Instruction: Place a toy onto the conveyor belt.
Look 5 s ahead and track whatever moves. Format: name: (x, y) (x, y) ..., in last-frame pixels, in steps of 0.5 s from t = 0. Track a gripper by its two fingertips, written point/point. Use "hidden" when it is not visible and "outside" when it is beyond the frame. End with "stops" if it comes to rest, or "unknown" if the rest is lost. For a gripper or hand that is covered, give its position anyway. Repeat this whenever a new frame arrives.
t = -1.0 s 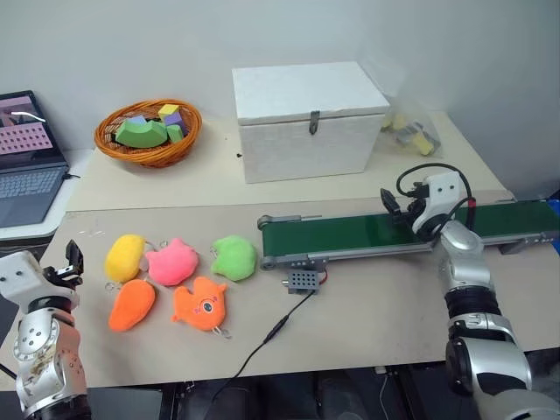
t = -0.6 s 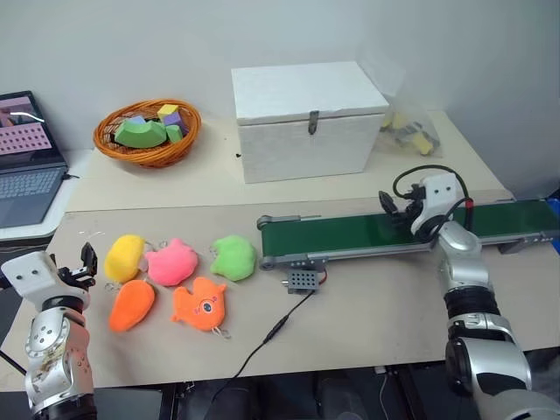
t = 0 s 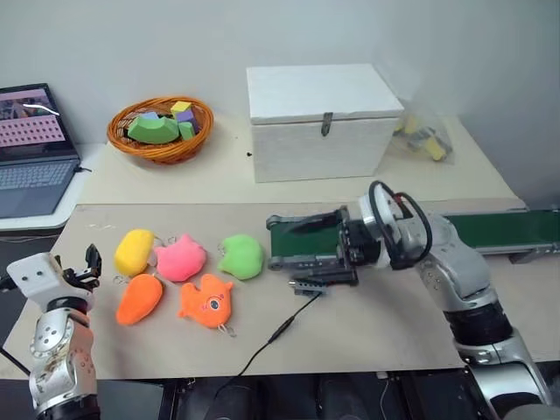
orange carrot plush toy: (139, 299) (135, 303) (137, 302) (138, 301) (139, 301) (139, 301) (139, 301) (144, 297) (150, 296) (154, 295) (158, 296)
left gripper: (93, 244)/(90, 255) (98, 265)/(100, 274) (102, 282)/(104, 291) (106, 299)/(107, 307) (125, 298)/(125, 306) (114, 293)/(115, 302) (101, 305)/(103, 314) (126, 291)/(126, 300) (137, 290)/(137, 299) (152, 287)/(151, 297) (157, 291)/(156, 301)
right gripper: (287, 229)/(290, 278) (281, 244)/(285, 287) (282, 242)/(284, 284) (283, 240)/(283, 281) (284, 236)/(283, 276) (284, 230)/(283, 271) (283, 231)/(282, 271) (284, 228)/(281, 267) (286, 222)/(282, 263) (288, 221)/(283, 262) (290, 218)/(283, 257)

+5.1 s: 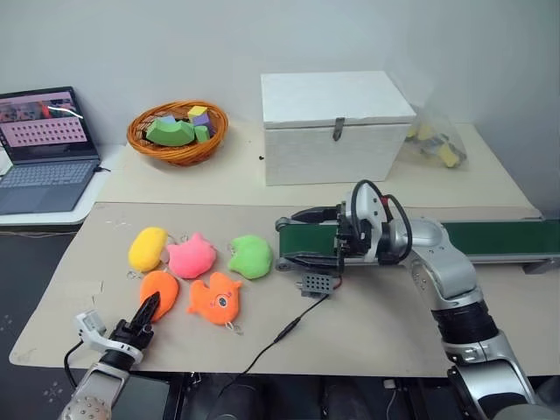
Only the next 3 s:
orange carrot plush toy: (158, 296) (153, 286) (203, 182) (275, 196) (298, 226) (310, 225) (320, 237)
left gripper: (158, 292)/(157, 302) (151, 283)/(152, 293) (204, 185)/(194, 185) (269, 193)/(266, 204) (294, 225)/(291, 232) (303, 214)/(298, 238) (284, 214)/(282, 238)
right gripper: (291, 217)/(283, 256) (292, 217)/(284, 255) (299, 213)/(291, 249) (364, 249)/(357, 283) (356, 247)/(345, 282) (355, 242)/(343, 277) (352, 237)/(339, 270)

